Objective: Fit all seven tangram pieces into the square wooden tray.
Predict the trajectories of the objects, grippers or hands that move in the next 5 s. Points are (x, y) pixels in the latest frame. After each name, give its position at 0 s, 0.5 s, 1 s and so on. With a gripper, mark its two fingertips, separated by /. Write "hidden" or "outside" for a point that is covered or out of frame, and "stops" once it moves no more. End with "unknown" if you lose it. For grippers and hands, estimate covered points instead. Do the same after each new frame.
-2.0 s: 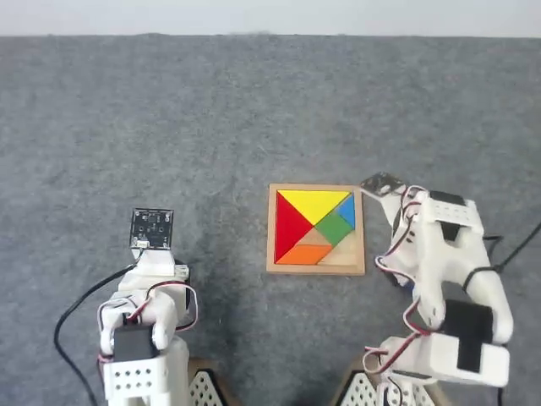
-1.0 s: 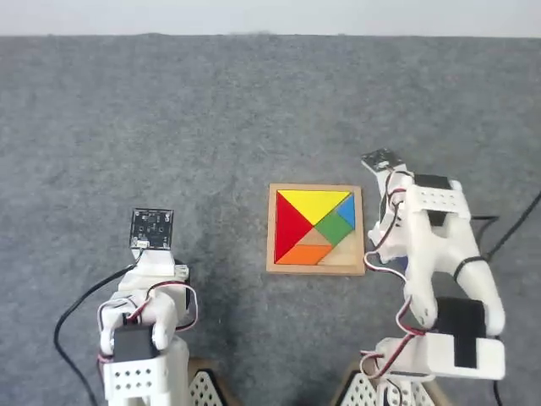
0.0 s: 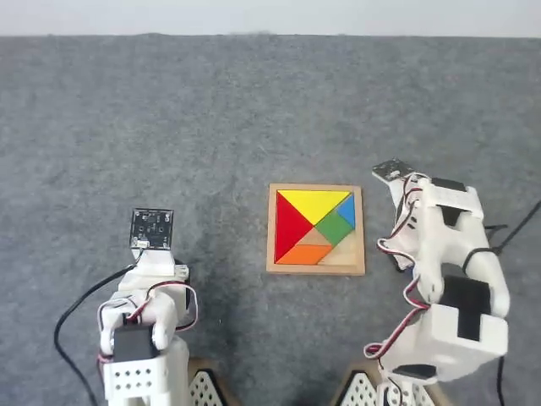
purple triangle tangram piece: (407, 255) (407, 252) (406, 236) (404, 225) (404, 225) hidden hidden (403, 217) (394, 223) (368, 236) (337, 251)
right gripper: (400, 268)/(422, 245) (401, 264)/(420, 243) (400, 244)/(419, 228) (400, 222)/(421, 211) (393, 228)/(416, 211) (390, 238)/(413, 216) (391, 237)/(413, 215) (393, 230)/(413, 213) (383, 227)/(404, 215) (358, 233)/(380, 228) (327, 244)/(349, 247)

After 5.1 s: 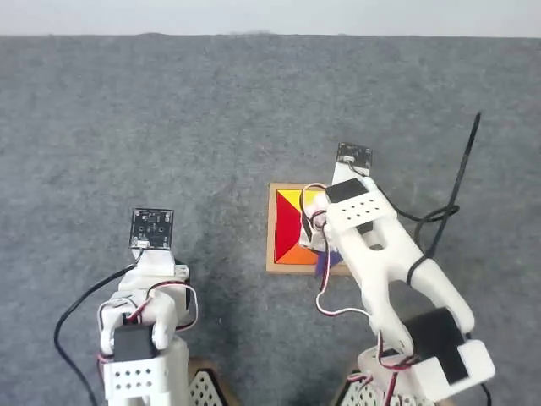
purple triangle tangram piece: (330, 254) (341, 252) stops
right gripper: (320, 246)/(343, 250) (320, 239)/(345, 244) (330, 222)/(354, 220) (337, 229)/(358, 222) (336, 231)/(357, 223) (333, 234)/(352, 225) (338, 238)/(354, 229) (346, 240)/(359, 233) (350, 241)/(362, 236) stops

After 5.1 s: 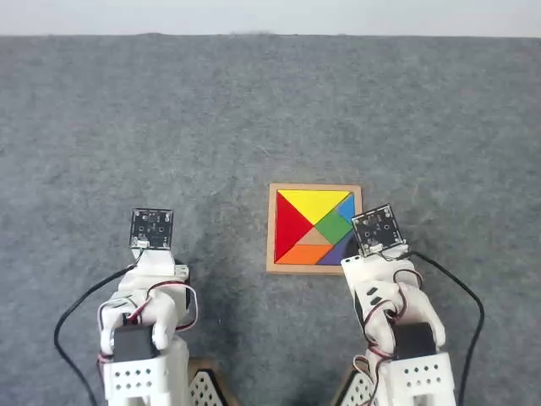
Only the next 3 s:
right gripper: (350, 241)/(362, 236) (355, 241)/(366, 236) (359, 240)/(370, 237) stops

